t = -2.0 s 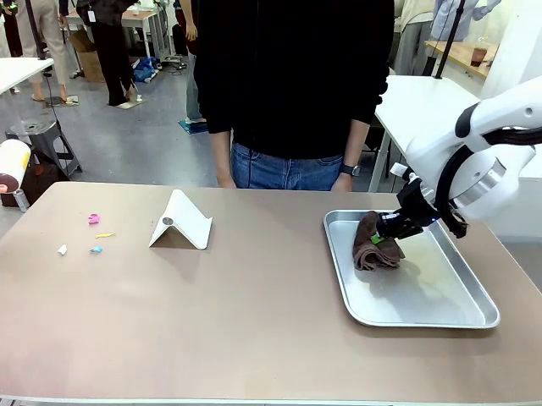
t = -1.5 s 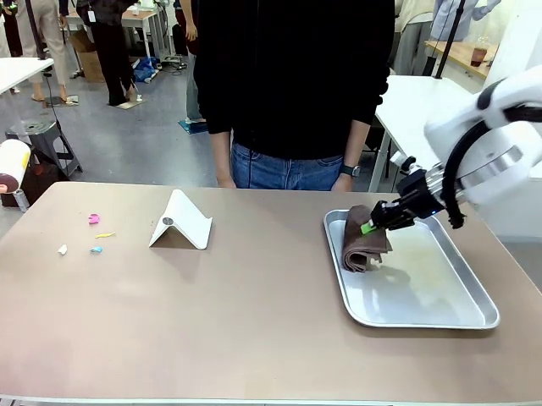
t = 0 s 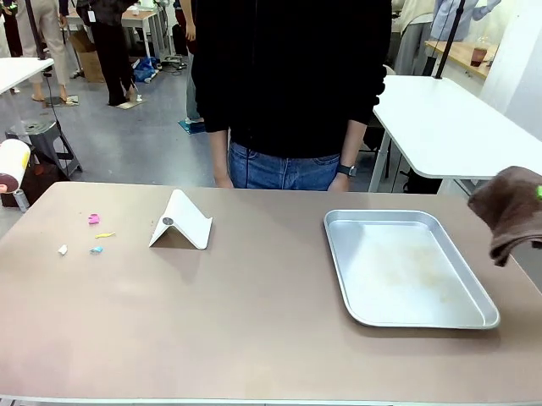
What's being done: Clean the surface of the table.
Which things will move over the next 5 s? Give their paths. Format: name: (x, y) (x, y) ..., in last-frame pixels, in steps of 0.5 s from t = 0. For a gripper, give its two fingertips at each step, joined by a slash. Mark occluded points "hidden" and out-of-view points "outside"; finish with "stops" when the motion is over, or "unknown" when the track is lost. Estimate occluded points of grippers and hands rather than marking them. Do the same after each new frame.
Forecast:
brown cloth: (513, 213) (523, 225) stops
lint roller with black handle: (8, 166) (8, 166) (8, 166) (8, 166) (8, 166) (8, 166) (11, 181) (17, 219) (20, 237) (24, 244) (37, 242)
robot's left gripper: outside outside outside outside outside outside outside outside outside outside (2, 224)/outside
robot's right gripper: (534, 196)/(537, 194) outside stops

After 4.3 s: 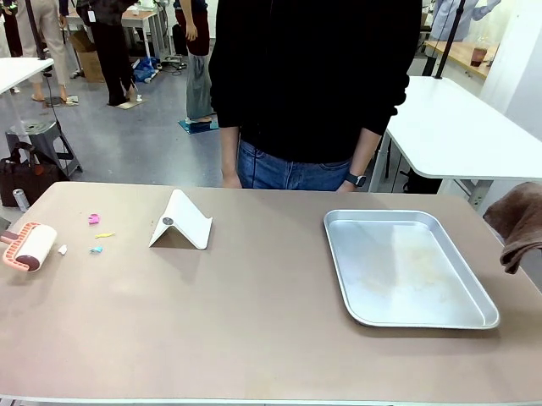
lint roller with black handle: (20, 244) (31, 243) (46, 240) (69, 237) (81, 236) (60, 209) (37, 197) (26, 211) (29, 217) (38, 215) (57, 212)
robot's left gripper: outside outside (16, 225)/(11, 231) (49, 225)/(43, 231) (63, 225)/(58, 230) (47, 206)/(43, 212) (2, 182)/outside outside outside (6, 204)/(2, 210) (33, 201)/(29, 207)

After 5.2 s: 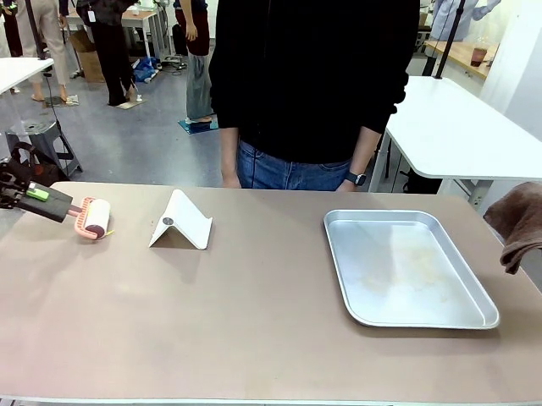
brown cloth: (524, 224) (524, 224) (524, 224) (524, 224) (524, 224) (524, 224) (524, 224) (524, 224) (524, 224) (521, 221) (504, 206)
lint roller with black handle: (66, 211) (85, 205) (79, 191) (38, 171) (5, 195) hidden hidden hidden hidden hidden (11, 170)
pink paper scrap: hidden hidden (102, 190) (66, 161) hidden hidden hidden hidden hidden hidden (2, 156)
robot's left gripper: (48, 199)/(44, 205) (71, 196)/(67, 201) (62, 174)/(58, 180) outside outside outside outside outside outside outside outside
robot's right gripper: outside outside outside outside outside outside outside outside outside outside (517, 190)/(519, 187)

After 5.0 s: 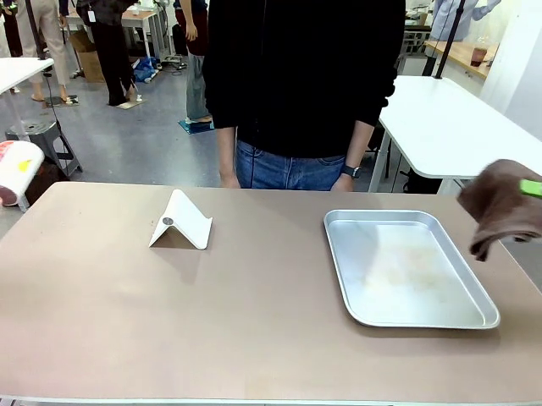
brown cloth: (504, 206) (410, 208) (316, 210) (318, 211) (297, 214) (266, 227) (267, 251) (273, 257) (280, 260) (286, 261) (287, 261)
lint roller with black handle: (11, 170) (55, 173) (98, 177) (103, 180) (127, 177) (161, 177) (172, 192) (176, 197) (177, 199) stops
pink paper scrap: (2, 156) (66, 167) (130, 178) (135, 183) (155, 178) (184, 177) (194, 194) (197, 199) (198, 202) stops
robot's left gripper: outside (2, 139)/(6, 149) (71, 157)/(70, 165) (79, 161)/(76, 169) (116, 151)/(112, 158) (143, 162)/(138, 169) (158, 176)/(152, 182) (164, 182)/(158, 187) (165, 182)/(158, 187) stops
robot's right gripper: (517, 190)/(519, 187) (395, 168)/(395, 166) (315, 194)/(315, 192) (315, 196)/(315, 194) (299, 193)/(298, 191) (259, 211)/(258, 209) (254, 239)/(253, 238) (274, 244)/(272, 243) (285, 248)/(283, 247) (294, 253)/(291, 253) (294, 252)/(292, 252)

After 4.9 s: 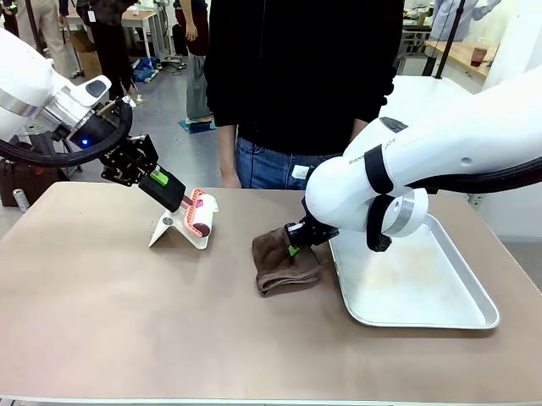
lint roller with black handle: (180, 200) (181, 206) (185, 208) stops
robot's left gripper: (167, 184)/(160, 189) (170, 188)/(163, 192) (174, 190)/(167, 194) (175, 189)/(168, 193) (175, 193)/(168, 197) (176, 193)/(167, 198) (182, 184)/(153, 199) (178, 177)/(149, 193) (163, 159)/(134, 178) (106, 151)/(87, 179) (7, 147)/(17, 190)
robot's right gripper: (294, 252)/(292, 252) (294, 253)/(292, 253) (294, 253)/(292, 253) (294, 253)/(292, 253) (294, 253)/(292, 253) (294, 253)/(292, 253) (309, 250)/(280, 250) (306, 246)/(281, 246) (320, 217)/(286, 216) (346, 204)/(323, 182) (419, 217)/(418, 180)

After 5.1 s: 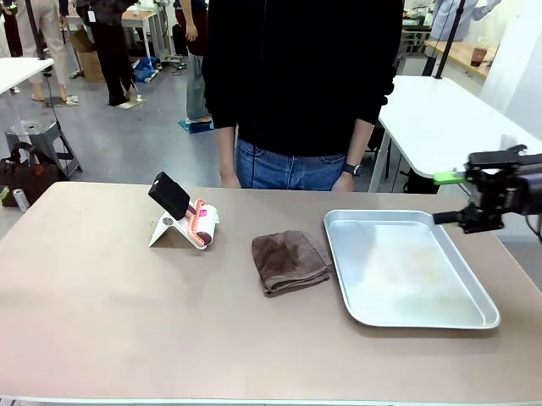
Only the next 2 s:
robot's left gripper: outside/(5, 191) outside stops
robot's right gripper: (433, 220)/(435, 180) (473, 222)/(487, 177) stops

